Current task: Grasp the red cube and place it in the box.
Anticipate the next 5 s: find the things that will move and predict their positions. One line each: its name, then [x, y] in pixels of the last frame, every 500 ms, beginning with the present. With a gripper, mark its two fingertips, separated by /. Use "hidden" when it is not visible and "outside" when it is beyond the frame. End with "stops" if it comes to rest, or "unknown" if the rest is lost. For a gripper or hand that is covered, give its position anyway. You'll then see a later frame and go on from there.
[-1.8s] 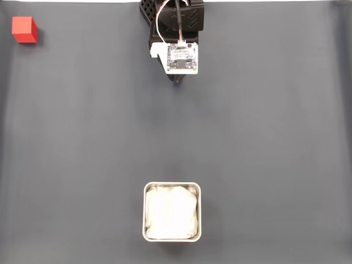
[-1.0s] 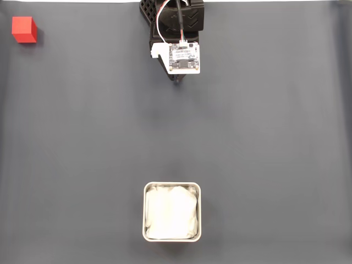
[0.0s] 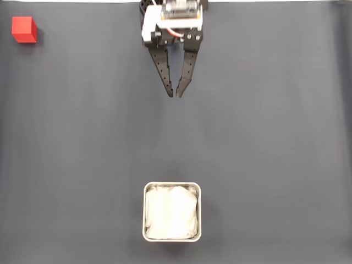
black robot gripper: [171, 97]/[179, 97] [159, 92]/[166, 93] [146, 87]/[153, 89] [134, 82]/[141, 85] [110, 74]/[115, 78] [86, 64]/[90, 70] [63, 52]/[66, 58] [43, 38]/[44, 45] [33, 20]/[33, 26] [24, 11]/[24, 17] [16, 6]/[15, 12]

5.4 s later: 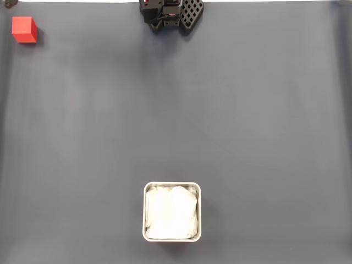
black robot gripper: [9, 1]/[8, 7] [16, 2]/[12, 15] [24, 3]/[18, 24] [29, 11]/[23, 32] [30, 16]/[26, 39] [31, 19]/[26, 43] [30, 22]/[24, 47] [29, 24]/[21, 50] [28, 25]/[19, 52] [27, 25]/[17, 52] [26, 25]/[17, 47]

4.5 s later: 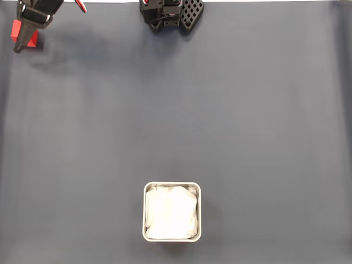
red cube: [24, 34] [24, 34] [24, 34] [26, 41] [27, 49] [25, 64] [25, 95] [32, 138] [60, 169] [97, 188] [132, 204]
metal box with white lining: [172, 212] [172, 212] [172, 212] [172, 212] [172, 212] [172, 212] [172, 212] [172, 212] [172, 212] [172, 212] [180, 212]
black robot gripper: [27, 25]/[17, 52] [26, 25]/[17, 47] [26, 25]/[18, 41] [26, 32]/[21, 49] [26, 39]/[24, 57] [21, 52]/[23, 73] [18, 81]/[26, 105] [22, 125]/[37, 149] [48, 158]/[68, 177] [85, 181]/[110, 192] [120, 200]/[148, 207]

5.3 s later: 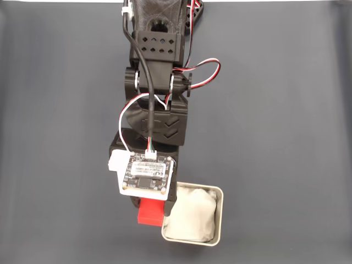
red cube: [151, 210] [163, 212] [177, 198] [190, 185] [196, 193] [197, 199] [196, 203] [195, 204] [191, 208] [187, 212] [187, 209]
black robot gripper: [137, 207]/[167, 216] [149, 208]/[180, 215] [162, 196]/[194, 200] [175, 183]/[207, 185] [181, 191]/[213, 193] [182, 198]/[214, 200] [182, 201]/[213, 203] [181, 203]/[212, 205] [177, 203]/[227, 199] [173, 202]/[253, 187] [172, 202]/[254, 185]

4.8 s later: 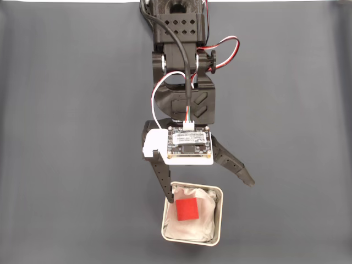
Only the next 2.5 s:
black robot gripper: [172, 202]/[254, 185] [172, 202]/[254, 185] [180, 182]/[201, 181] [180, 122]/[189, 123] [175, 96]/[181, 97] [172, 85]/[178, 86]

